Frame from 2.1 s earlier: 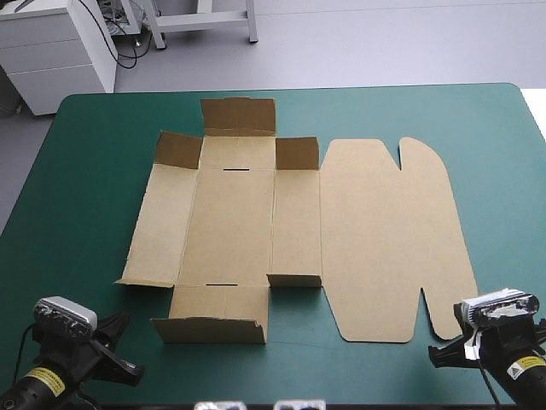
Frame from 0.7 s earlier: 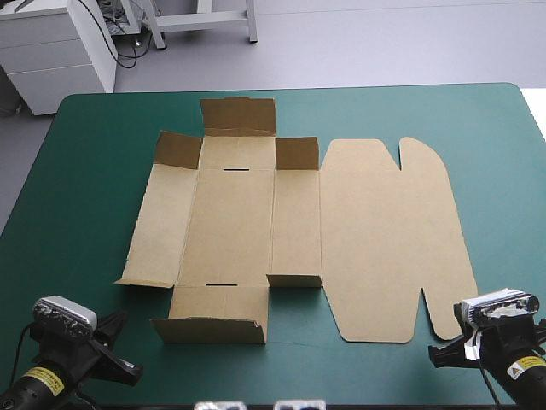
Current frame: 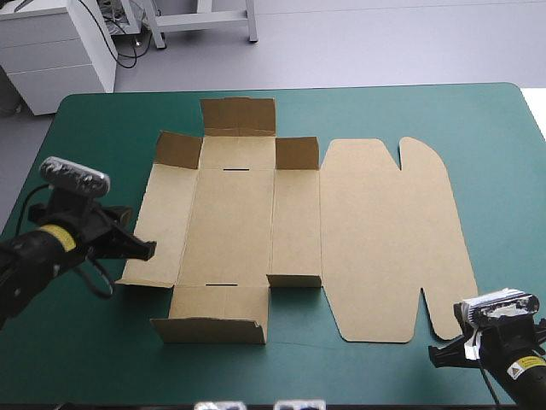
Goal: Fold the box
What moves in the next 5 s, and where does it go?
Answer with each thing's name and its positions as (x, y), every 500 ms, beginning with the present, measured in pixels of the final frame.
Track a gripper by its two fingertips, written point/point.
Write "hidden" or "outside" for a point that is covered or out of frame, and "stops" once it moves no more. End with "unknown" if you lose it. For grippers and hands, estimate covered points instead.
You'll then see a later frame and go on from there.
brown cardboard box: (304, 232) (304, 232) (304, 232) (304, 232) (304, 232) (304, 232) (304, 232) (305, 231) (304, 217) (310, 206) (326, 227)
left gripper: (126, 208)/(131, 211) (129, 190)/(132, 193) (87, 212)/(96, 219) (102, 222)/(125, 229) (124, 241)/(156, 235) (138, 250)/(166, 241) (157, 259)/(180, 241) (169, 253)/(179, 243) (174, 224)/(178, 220) (188, 177)/(192, 176) (215, 142)/(219, 145)

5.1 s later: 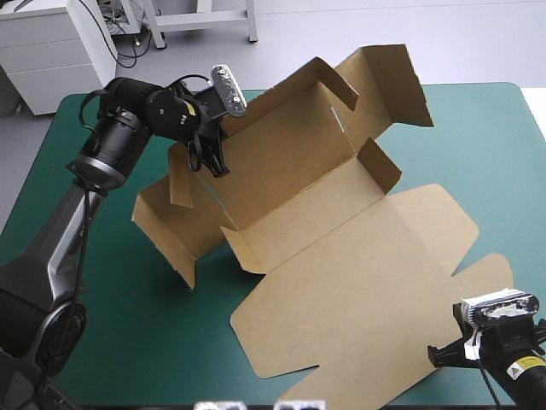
brown cardboard box: (331, 233) (325, 241) (314, 260) (303, 239) stops
left gripper: (223, 132)/(226, 137) (250, 138)/(251, 142) (257, 158)/(258, 162) (258, 147)/(258, 151) (257, 155)/(257, 160) stops
right gripper: (454, 308)/(458, 305) (454, 308)/(458, 305) (453, 307)/(457, 304) (453, 307)/(457, 304) (458, 280)/(463, 276) (455, 177)/(460, 173) (418, 117)/(421, 113) (383, 150)/(386, 147) (401, 184)/(404, 180) (427, 174)/(430, 170) (422, 115)/(426, 110)

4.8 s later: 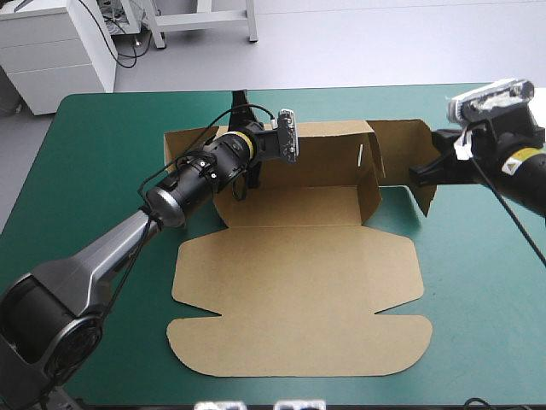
brown cardboard box: (302, 243) (302, 243) (302, 243) (302, 243) (302, 243) (302, 243) (302, 243) (301, 244) (300, 255) (304, 282) (308, 304)
left gripper: (257, 156)/(257, 161) (257, 156)/(257, 161) (257, 156)/(257, 161) (257, 156)/(257, 161) (257, 157)/(257, 161) (257, 158)/(257, 162) (257, 157)/(257, 161) (257, 157)/(257, 161) (254, 168)/(255, 172) (254, 184)/(255, 189) (259, 194)/(259, 199)
right gripper: (432, 136)/(436, 131) (410, 89)/(413, 85) (406, 97)/(409, 93) (402, 107)/(405, 103) (396, 124)/(399, 120) (380, 168)/(384, 164) (402, 179)/(405, 175) (419, 168)/(423, 165) (426, 160)/(429, 157) (436, 154)/(440, 150) (448, 151)/(451, 146)

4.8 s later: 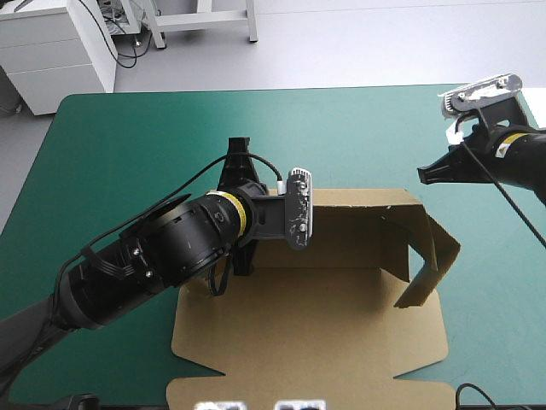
brown cardboard box: (309, 304) (307, 304) (305, 303) (305, 302) (305, 300) (305, 299) (305, 299) (303, 299) (299, 300) stops
left gripper: (258, 195)/(258, 200) (259, 194)/(259, 199) (259, 193)/(259, 197) (259, 189)/(259, 194) (259, 186)/(259, 190) stops
right gripper: (449, 151)/(452, 147) (447, 150)/(450, 146) (444, 149)/(447, 144) (429, 145)/(433, 141) (415, 141)/(418, 138) (398, 145)/(401, 142) (385, 155)/(388, 152) (393, 172)/(397, 168) (395, 208)/(398, 203) (390, 233)/(394, 226) (369, 245)/(386, 233)

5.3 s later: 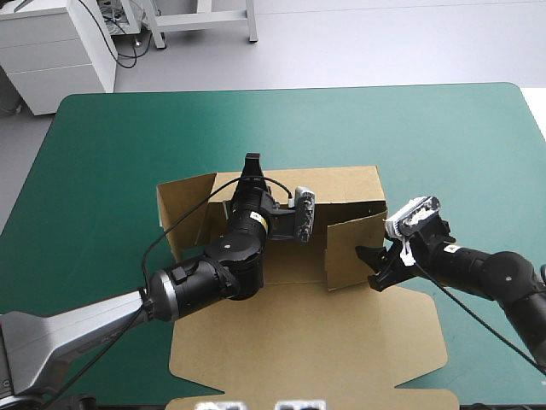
brown cardboard box: (298, 300) (295, 300) (293, 299) (293, 298) (293, 297) (294, 296) (296, 294) (299, 291) (302, 288) (312, 288) (320, 288)
left gripper: (261, 183)/(261, 187) (259, 183)/(259, 187) (260, 184)/(259, 195) (266, 186)/(263, 209) (279, 198)/(275, 221) (243, 174)/(245, 190) (172, 147)/(180, 158) (128, 160)/(135, 168) (85, 174)/(89, 178) (70, 173)/(74, 176) (78, 173)/(83, 176)
right gripper: (356, 251)/(381, 235) (359, 239)/(384, 227) (364, 230)/(381, 223) (366, 227)/(377, 222) (367, 225)/(375, 221) (367, 225)/(375, 221) (370, 223)/(377, 219) (374, 217)/(382, 213) (379, 211)/(386, 208) (383, 205)/(390, 202) (369, 193)/(377, 191)

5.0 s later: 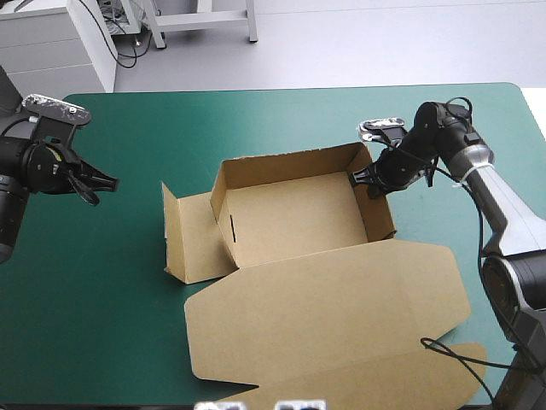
brown cardboard box: (320, 288) (322, 289) (322, 289) (321, 289) (322, 285) (332, 243) (339, 221) (341, 216) (343, 214) (352, 211) (352, 213)
left gripper: (78, 173)/(83, 176) (78, 173)/(83, 176) (79, 173)/(83, 177) (85, 172)/(90, 175) (85, 174)/(89, 178) (67, 173)/(71, 176) (80, 178)/(85, 181) (143, 169)/(146, 173) (216, 157)/(217, 161) (244, 145)/(244, 151) (248, 134)/(248, 140)
right gripper: (369, 196)/(377, 193) (362, 171)/(381, 168) (367, 192)/(388, 187) (356, 213)/(378, 208) (357, 206)/(368, 202) (396, 168)/(403, 166) (424, 143)/(430, 140) (429, 138)/(435, 136) (429, 138)/(436, 136) (430, 136)/(437, 134) (424, 137)/(431, 134)

